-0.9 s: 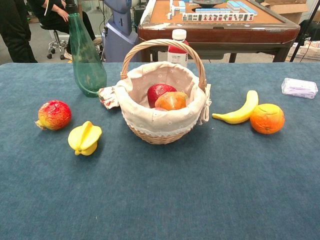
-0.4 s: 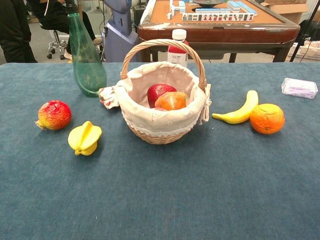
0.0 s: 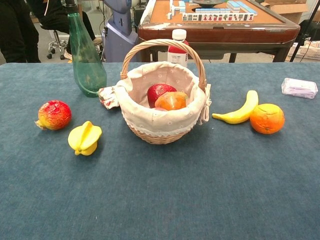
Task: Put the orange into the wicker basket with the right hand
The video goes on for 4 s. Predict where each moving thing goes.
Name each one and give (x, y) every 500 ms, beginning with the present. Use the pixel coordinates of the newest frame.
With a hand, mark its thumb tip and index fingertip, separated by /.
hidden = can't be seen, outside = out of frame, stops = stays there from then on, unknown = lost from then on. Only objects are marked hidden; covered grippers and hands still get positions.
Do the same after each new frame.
orange: (267, 119) (267, 119) (266, 120) (254, 113) (215, 94) (186, 90) (182, 95) (179, 98) (179, 98)
right robot hand: outside (298, 125)/(268, 81) (281, 129)/(260, 104) (270, 124)/(245, 94) (234, 106)/(207, 74) (204, 101)/(178, 69) (220, 101)/(189, 62) (229, 101)/(195, 58) outside

